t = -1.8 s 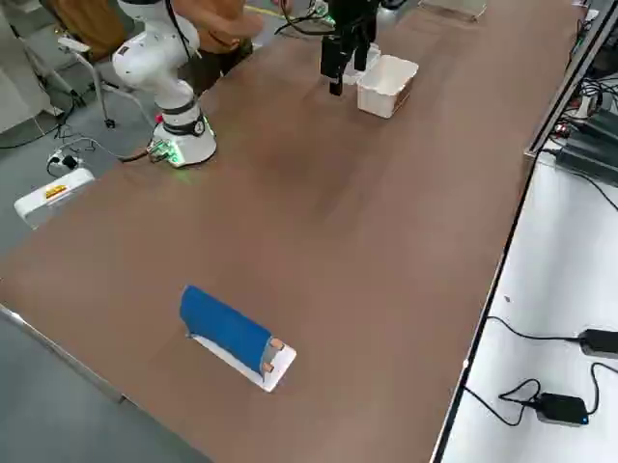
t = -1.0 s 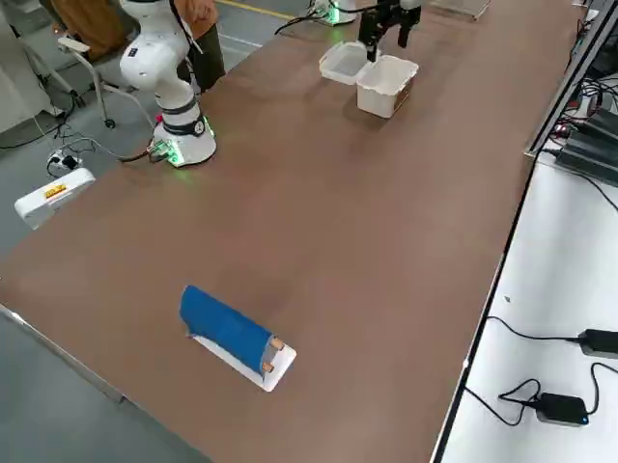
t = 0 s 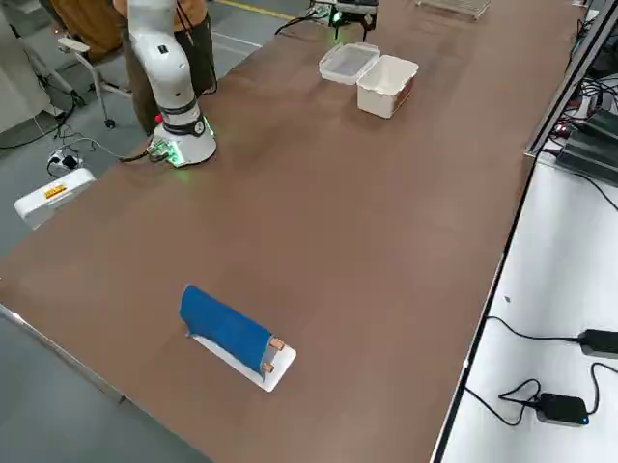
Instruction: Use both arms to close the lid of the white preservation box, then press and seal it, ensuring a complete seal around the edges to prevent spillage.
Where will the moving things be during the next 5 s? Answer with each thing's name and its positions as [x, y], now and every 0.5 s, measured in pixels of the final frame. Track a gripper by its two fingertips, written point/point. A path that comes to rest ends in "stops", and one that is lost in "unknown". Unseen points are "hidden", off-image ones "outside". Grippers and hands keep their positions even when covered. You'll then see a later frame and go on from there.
translucent white box lid: [349, 62] [349, 62] [349, 62] [349, 62] [349, 62] [352, 58] [357, 51] [362, 45] [371, 47] [380, 52] [388, 57]
left gripper: [336, 40]/[364, 41] [330, 47]/[353, 49] [324, 54]/[341, 57] [326, 55]/[338, 58] [330, 54]/[337, 57] [338, 46]/[342, 49] [348, 33]/[352, 35] [358, 20]/[362, 22] [372, 24]/[382, 26] [386, 33]/[404, 35] [398, 42]/[420, 44]

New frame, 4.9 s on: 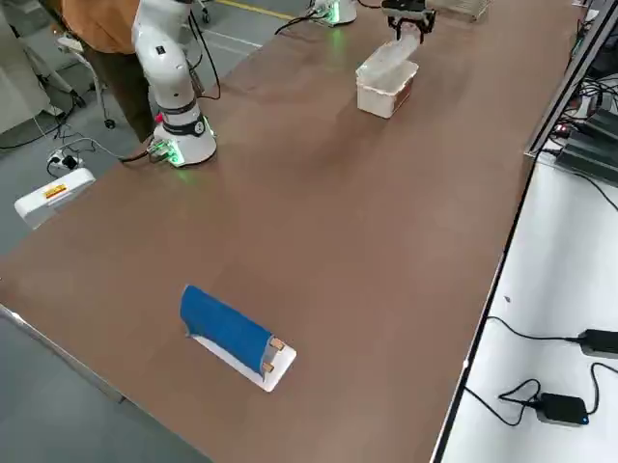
translucent white box lid: [388, 56] [389, 62] [389, 69] stops
left gripper: [398, 40]/[422, 42] [397, 50]/[413, 52] [396, 60]/[403, 62] [396, 65]/[400, 66] stops
right gripper: outside outside [445, 17]/[449, 17] [437, 25]/[441, 25] [424, 37]/[427, 38] [410, 50]/[414, 51] [405, 53]/[409, 54] [403, 54]/[407, 55] stops

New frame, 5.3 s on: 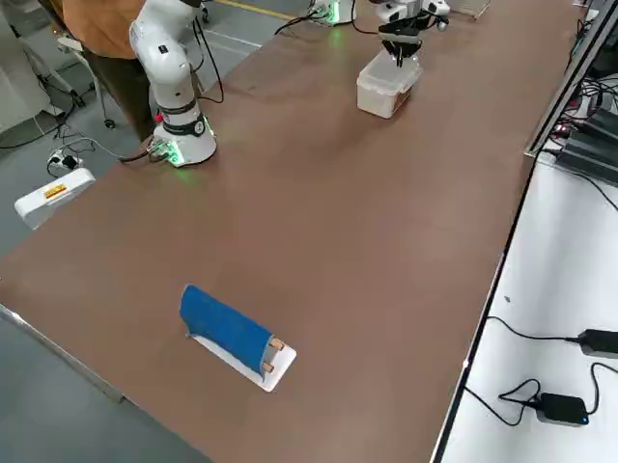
left gripper: [398, 67]/[402, 67] [398, 67]/[402, 67] [398, 66]/[402, 66] [398, 64]/[402, 65] [391, 77]/[395, 78] [383, 91]/[388, 92] [377, 103]/[381, 104] [373, 104]/[378, 105] [373, 100]/[378, 102] stops
right gripper: [401, 57]/[405, 58] [401, 57]/[405, 58] [401, 57]/[405, 58] [402, 57]/[406, 58] [402, 53]/[406, 54] [403, 49]/[407, 50] [401, 49]/[405, 50] [393, 67]/[397, 68] [392, 73]/[396, 74] stops

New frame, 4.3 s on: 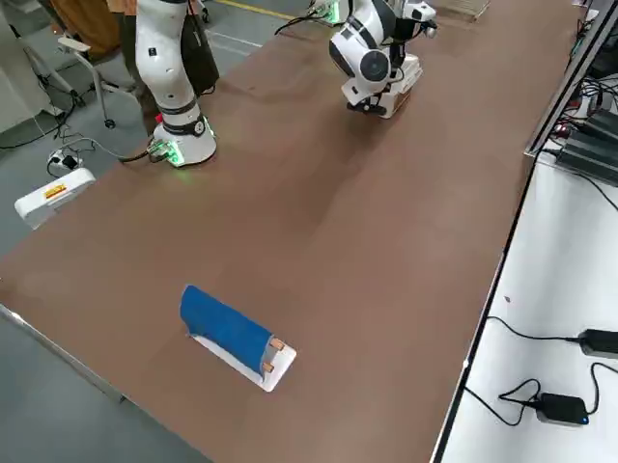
left gripper: [373, 98]/[378, 100] [372, 98]/[377, 100] [372, 98]/[377, 100] [372, 98]/[377, 100] [374, 99]/[379, 101] [390, 91]/[395, 91] [407, 83]/[412, 80] [412, 88]/[418, 83] [410, 87]/[416, 82] stops

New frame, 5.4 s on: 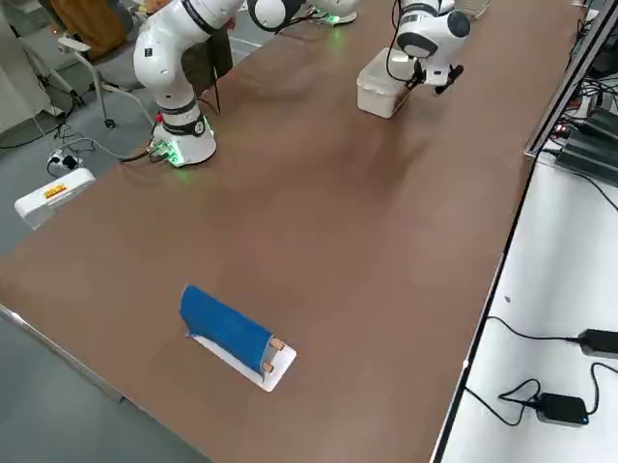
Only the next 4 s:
left gripper: [405, 88]/[410, 83] [404, 87]/[410, 82] [404, 86]/[410, 81] [404, 85]/[409, 80] [414, 88]/[428, 76] [424, 91]/[447, 72] [411, 90]/[437, 68] [382, 85]/[408, 63] [354, 81]/[379, 58]

